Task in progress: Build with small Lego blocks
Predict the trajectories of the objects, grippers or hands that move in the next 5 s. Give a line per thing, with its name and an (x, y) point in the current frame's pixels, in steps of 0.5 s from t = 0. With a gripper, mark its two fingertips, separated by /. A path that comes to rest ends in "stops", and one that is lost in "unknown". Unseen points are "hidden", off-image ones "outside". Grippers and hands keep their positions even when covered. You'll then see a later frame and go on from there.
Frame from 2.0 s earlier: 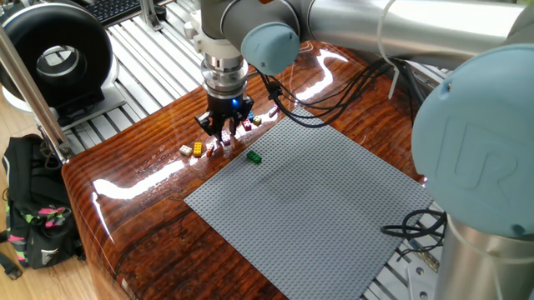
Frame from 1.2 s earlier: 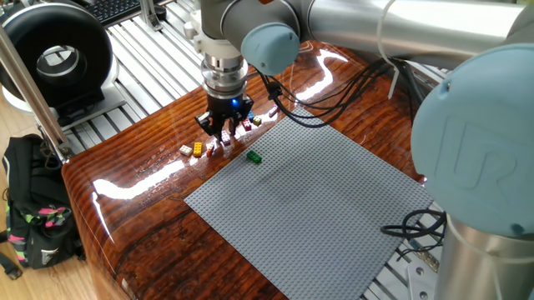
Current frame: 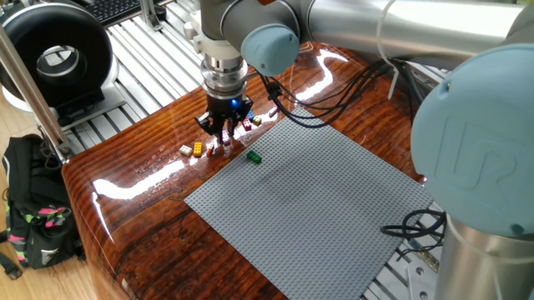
pink Lego brick: (225, 138) (225, 136) (225, 134) (232, 143) (234, 147) (234, 148) (234, 148) (234, 148) (239, 159) (243, 167) (243, 167)
gripper: (219, 139)/(230, 134) (220, 139)/(228, 135) (222, 138)/(226, 136) (225, 135)/(226, 135) (230, 141)/(230, 140) (233, 153)/(234, 153) (237, 161)/(238, 160) (238, 162)/(239, 162) (239, 164)/(240, 163) stops

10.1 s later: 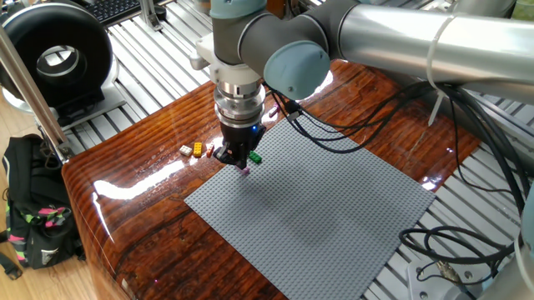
gripper: (240, 167)/(241, 167) (242, 167)/(242, 166) (242, 166)/(243, 166) (242, 166)/(243, 166) (242, 167)/(243, 167) (244, 168)/(244, 168) (243, 168)/(243, 167) (243, 162)/(243, 161) (248, 148)/(248, 148) (252, 150)/(253, 149) (252, 153)/(252, 153)

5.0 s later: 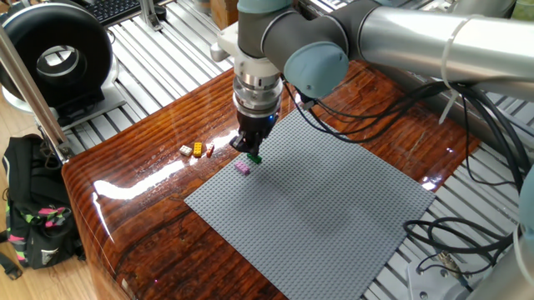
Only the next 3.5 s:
gripper: (252, 154)/(252, 154) (252, 155)/(252, 154) (252, 154)/(253, 154) (252, 155)/(252, 155) (252, 156)/(253, 156) (253, 157)/(254, 156) (254, 154)/(255, 154) (239, 139)/(240, 139)

